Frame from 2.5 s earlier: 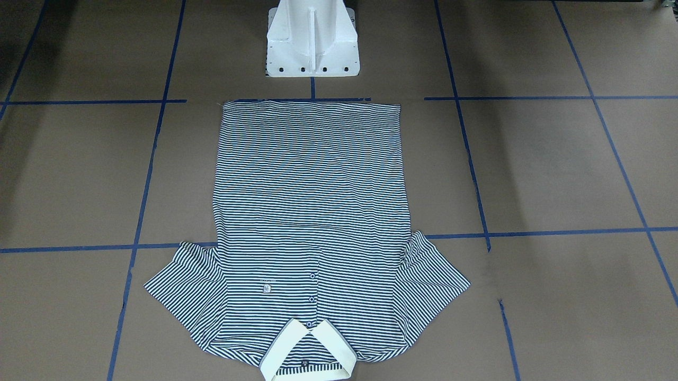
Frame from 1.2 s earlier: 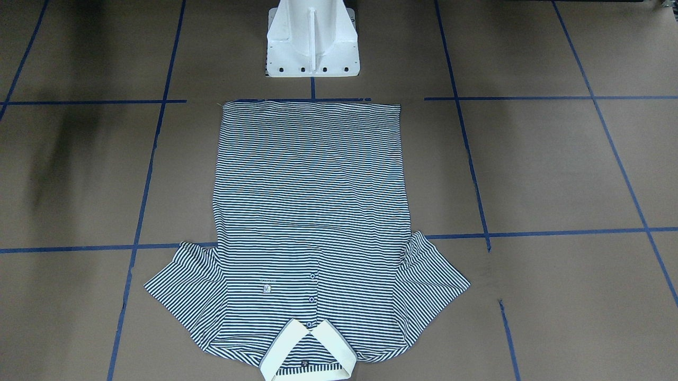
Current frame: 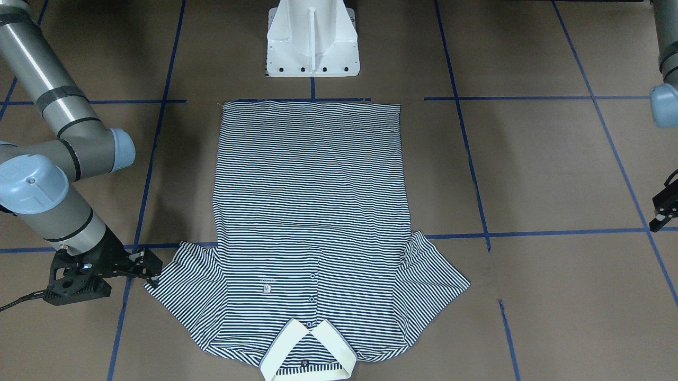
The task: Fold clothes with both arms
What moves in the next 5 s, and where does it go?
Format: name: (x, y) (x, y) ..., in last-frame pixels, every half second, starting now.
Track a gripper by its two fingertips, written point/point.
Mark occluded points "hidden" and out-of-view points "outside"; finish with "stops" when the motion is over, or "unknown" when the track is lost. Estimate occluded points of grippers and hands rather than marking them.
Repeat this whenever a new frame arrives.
robot's right gripper: (156, 286)/(111, 294) (170, 284)/(127, 292) (171, 285)/(131, 292) (167, 286)/(135, 292) (155, 290)/(152, 290) (173, 284)/(173, 284) (226, 282)/(226, 282) (266, 311)/(265, 311) (281, 306)/(267, 309) (255, 289)/(212, 298) (224, 279)/(183, 283)

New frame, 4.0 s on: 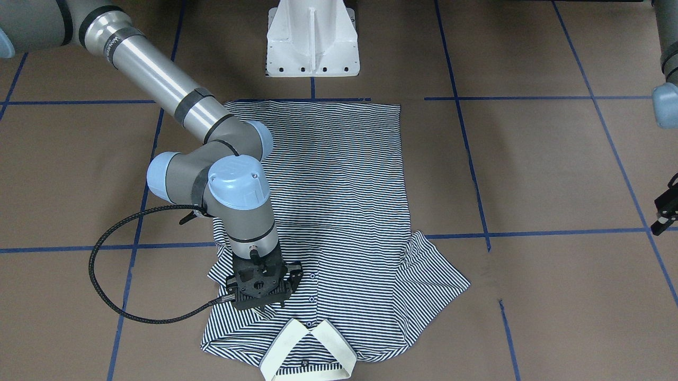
robot's left gripper: outside/(656, 233) outside/(656, 235) outside/(656, 236) outside/(656, 237) outside/(656, 237) outside/(656, 238) outside/(656, 238) outside/(656, 238) outside/(656, 239) outside/(656, 239) outside/(647, 246)
robot's right gripper: (281, 306)/(267, 309) (255, 289)/(212, 298) (224, 279)/(183, 283) (234, 273)/(195, 277) (235, 274)/(213, 277) (236, 275)/(226, 277) (246, 270)/(232, 273) (247, 266)/(242, 267) (257, 253)/(256, 254) (279, 232)/(259, 238) (281, 233)/(243, 244)

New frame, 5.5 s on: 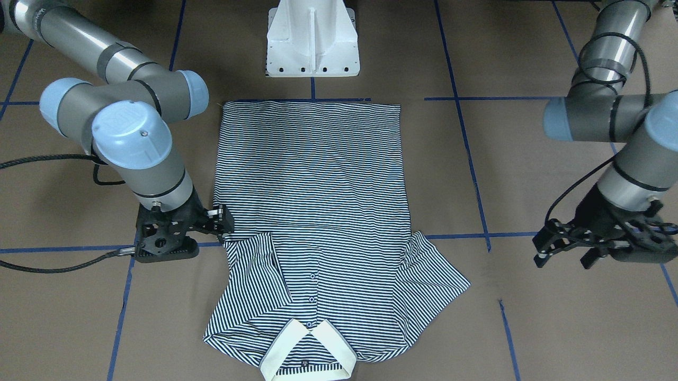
robot's left gripper: (585, 267)/(541, 264) (507, 270)/(466, 270) (485, 282)/(446, 282) (480, 287)/(441, 286) (475, 284)/(439, 284) (465, 286)/(442, 285) (447, 282)/(447, 282) (395, 283)/(395, 283) (359, 290)/(358, 290) (366, 277)/(337, 280) (408, 217)/(370, 215)
robot's right gripper: (225, 241)/(178, 246) (165, 225)/(110, 238) (154, 219)/(101, 236) (156, 218)/(103, 234) (157, 218)/(104, 233) (157, 218)/(104, 233) (156, 218)/(103, 233) (154, 218)/(102, 233) (154, 218)/(102, 233) (150, 218)/(97, 232) (157, 203)/(106, 209)

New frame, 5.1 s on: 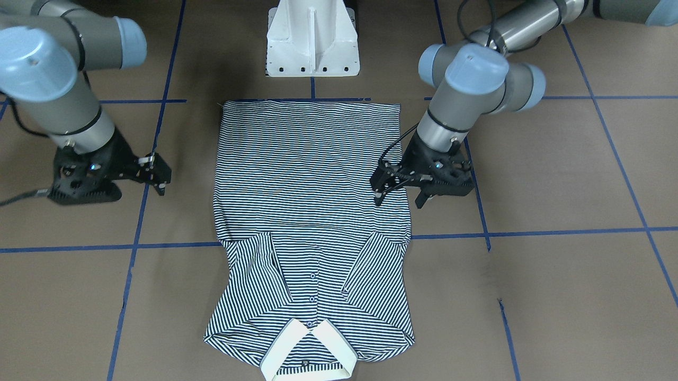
robot's left gripper: (415, 207)/(377, 205) (445, 160)/(407, 156) (448, 150)/(411, 146) (446, 149)/(409, 146) (445, 149)/(408, 145) (445, 149)/(408, 145) (445, 148)/(407, 145) (444, 149)/(406, 145) (426, 137)/(392, 137) (404, 111)/(374, 118) (408, 107)/(379, 115)
robot's right gripper: (162, 193)/(114, 198) (217, 141)/(178, 140) (246, 119)/(211, 118) (244, 119)/(210, 117) (240, 115)/(206, 113) (241, 111)/(209, 109) (237, 111)/(216, 110) (228, 111)/(228, 111) (233, 103)/(232, 104) (235, 102)/(235, 102) (238, 101)/(238, 101)

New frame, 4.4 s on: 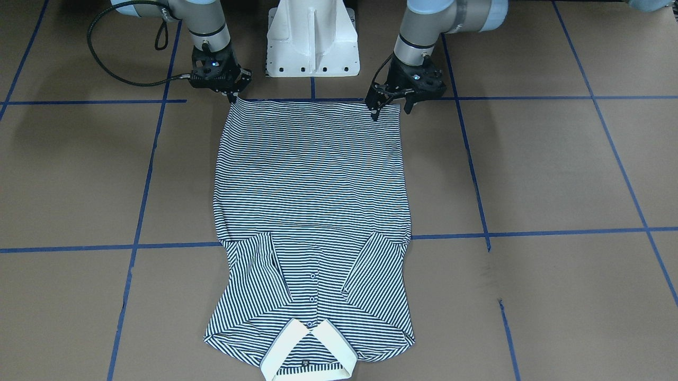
striped polo shirt with white collar: (312, 239) (313, 239) (313, 239) (314, 239) (314, 239) (314, 238) (315, 219) (316, 195) (318, 184) (320, 207) (322, 222)
robot's left gripper: (405, 114)/(374, 119) (407, 107)/(379, 115) (408, 107)/(381, 115) (405, 108)/(383, 116) (393, 112)/(389, 113) (390, 103)/(389, 103) (387, 59)/(386, 59) (385, 31)/(384, 31) (391, 58)/(390, 58) (404, 105)/(403, 106) (418, 164)/(418, 164)
robot's right gripper: (235, 102)/(234, 102) (238, 101)/(237, 101) (239, 100)/(239, 100) (240, 100)/(240, 100) (240, 99)/(240, 99) (240, 93)/(240, 93) (227, 71)/(226, 71) (218, 47)/(218, 47) (227, 82)/(226, 82) (215, 145)/(214, 145) (218, 207)/(218, 208)

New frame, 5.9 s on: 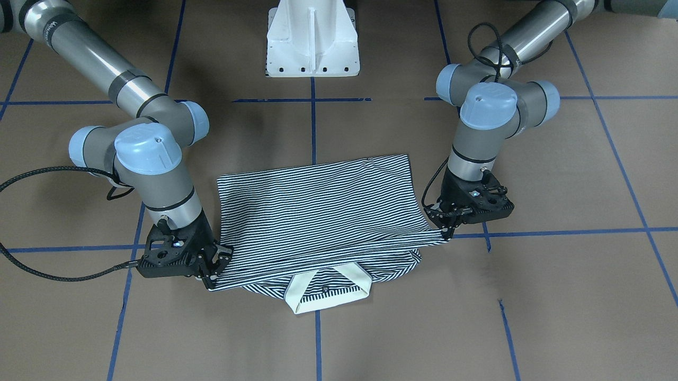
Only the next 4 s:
striped polo shirt with white collar: (323, 230) (324, 230) (324, 230) (324, 230) (324, 230) (324, 230) (324, 230) (313, 224) (302, 218)
robot's left gripper: (446, 237)/(445, 237) (443, 245)/(442, 245) (438, 245)/(437, 245) (452, 238)/(424, 243) (454, 218)/(414, 223) (451, 213)/(411, 218) stops
robot's right gripper: (213, 286)/(212, 286) (222, 290)/(221, 290) (227, 284)/(225, 284) (233, 257)/(203, 261) (211, 206)/(175, 206) (235, 187)/(200, 187) (243, 182)/(212, 183) (233, 183)/(226, 184) (221, 171)/(220, 171)

